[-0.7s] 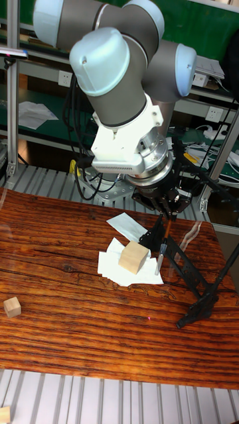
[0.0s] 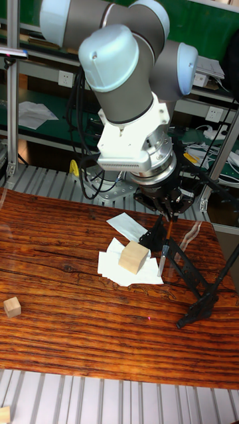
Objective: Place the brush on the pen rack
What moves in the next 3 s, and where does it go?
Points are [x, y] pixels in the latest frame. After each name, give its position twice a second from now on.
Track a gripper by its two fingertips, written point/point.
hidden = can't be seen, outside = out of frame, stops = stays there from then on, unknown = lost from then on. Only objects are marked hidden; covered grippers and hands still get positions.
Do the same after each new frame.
brown-handled brush with clear cap: [169, 235] [169, 234] [168, 229] [168, 219] [167, 211] [168, 208] [168, 208]
black robot gripper: [170, 221]/[176, 221] [169, 220]/[175, 220] [168, 220]/[175, 220] [166, 222]/[176, 222] [164, 224]/[171, 224] [145, 230]/[149, 230] [133, 234]/[136, 234]

